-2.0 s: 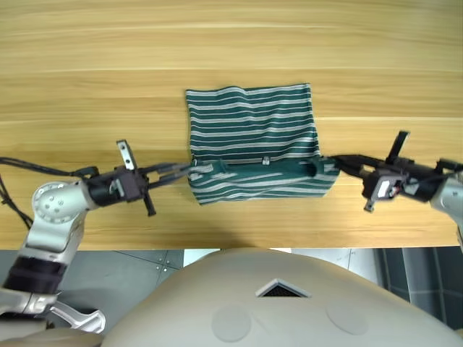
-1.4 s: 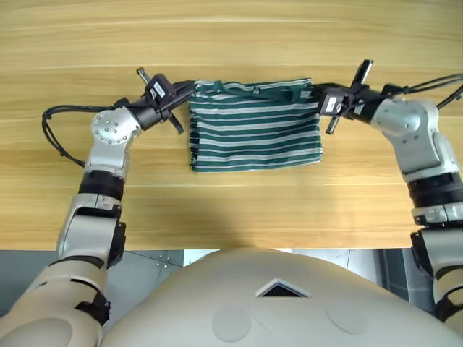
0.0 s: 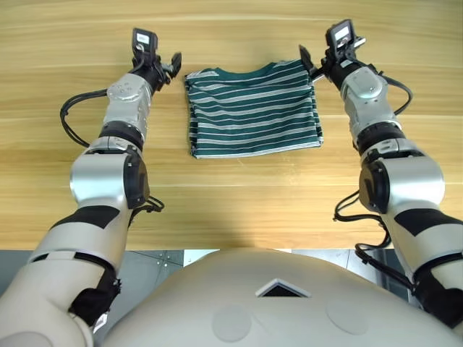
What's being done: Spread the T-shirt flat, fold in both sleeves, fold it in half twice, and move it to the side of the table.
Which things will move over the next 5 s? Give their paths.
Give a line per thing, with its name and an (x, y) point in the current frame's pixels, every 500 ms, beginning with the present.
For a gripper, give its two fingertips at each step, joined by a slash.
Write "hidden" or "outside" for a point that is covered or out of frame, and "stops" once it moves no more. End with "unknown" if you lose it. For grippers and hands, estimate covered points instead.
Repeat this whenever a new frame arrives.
green striped T-shirt: (255, 112) (266, 132) (250, 185) (256, 148) (261, 120) (255, 124) (255, 124) (258, 130) (253, 150) (254, 157) (252, 159)
left gripper: (148, 43)/(180, 52) (135, 27)/(171, 40) (139, 27)/(176, 43) (148, 33)/(184, 49) (165, 49)/(197, 68) (213, 105)/(229, 142) (218, 126)/(231, 163) (217, 137)/(228, 171) (217, 158)/(223, 192) (211, 163)/(216, 197) (206, 173)/(208, 207)
right gripper: (336, 29)/(300, 45) (320, 115)/(304, 155) (244, 168)/(245, 215) (265, 102)/(251, 144) (284, 44)/(257, 82) (299, 18)/(258, 57) (289, 111)/(270, 150) (299, 129)/(283, 169) (287, 149)/(278, 189) (286, 160)/(278, 200) (291, 164)/(284, 204)

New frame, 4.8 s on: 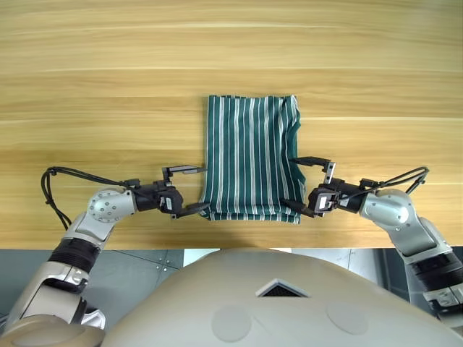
green striped T-shirt: (252, 159) (253, 158) (254, 158) (255, 157) (255, 156) (255, 155) (254, 157) (253, 170) (253, 164) (253, 154) (256, 140)
left gripper: (207, 169)/(211, 204) (204, 178)/(205, 211) (201, 186)/(199, 219) (205, 193)/(204, 217) (211, 200)/(210, 213) (217, 206)/(217, 209) (216, 211)/(216, 214) (211, 221)/(211, 224) (211, 191)/(211, 194) (212, 150)/(213, 155) (214, 122)/(218, 128)
right gripper: (289, 160)/(280, 200) (295, 172)/(291, 212) (302, 183)/(301, 224) (299, 192)/(299, 222) (294, 200)/(294, 217) (289, 208)/(289, 212) (290, 209)/(290, 213) (297, 218)/(297, 222) (295, 189)/(295, 193) (292, 150)/(292, 154) (299, 124)/(294, 132)

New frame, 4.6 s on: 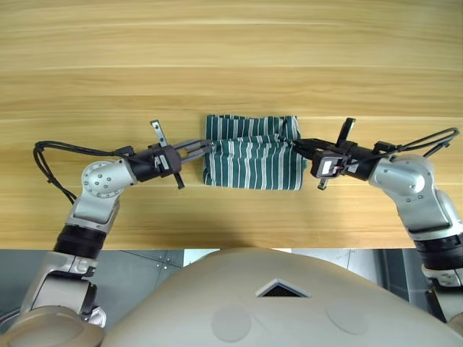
green striped T-shirt: (253, 152) (256, 137) (259, 122) (262, 107) (262, 107) (262, 107) (262, 107) (262, 107) (266, 117) (271, 127) (276, 137)
left gripper: (212, 142)/(213, 147) (214, 117)/(219, 123) (217, 92)/(225, 100) (219, 67)/(231, 77) (183, 9)/(209, 30) (203, 66)/(211, 75) (218, 92)/(219, 96) (227, 104)/(228, 108) (237, 115)/(238, 118) (247, 125)/(247, 128) (257, 136)/(257, 139)
right gripper: (292, 142)/(291, 146) (301, 120)/(295, 129) (310, 98)/(299, 112) (319, 75)/(302, 95) (355, 13)/(308, 37) (275, 24)/(253, 50) (244, 58)/(236, 74) (231, 94)/(231, 97) (240, 109)/(239, 112) (248, 124)/(248, 127) (256, 140)/(256, 142)

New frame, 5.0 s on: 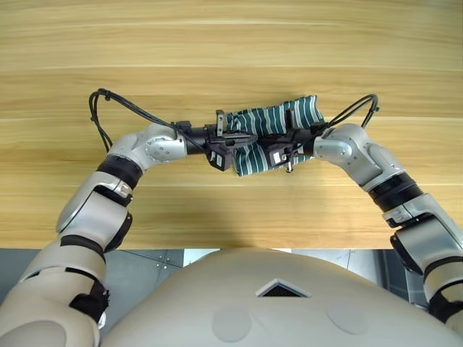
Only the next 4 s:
green striped T-shirt: (276, 137) (275, 138) (275, 140) (275, 140) (284, 111) (389, 121) (420, 127) stops
left gripper: (257, 136)/(257, 139) (235, 111)/(236, 113) (213, 86)/(215, 88) (197, 70)/(198, 73) (196, 70)/(197, 72) (178, 76)/(180, 77) (148, 66)/(150, 67) (135, 56)/(138, 57) (129, 49)/(132, 50)
right gripper: (256, 140)/(256, 142) (256, 126)/(256, 129) (256, 112)/(255, 115) (252, 122)/(251, 125) (261, 107)/(260, 110) (385, 94)/(383, 95) (432, 32)/(429, 32) (364, 26)/(361, 26) (322, 40)/(319, 40)

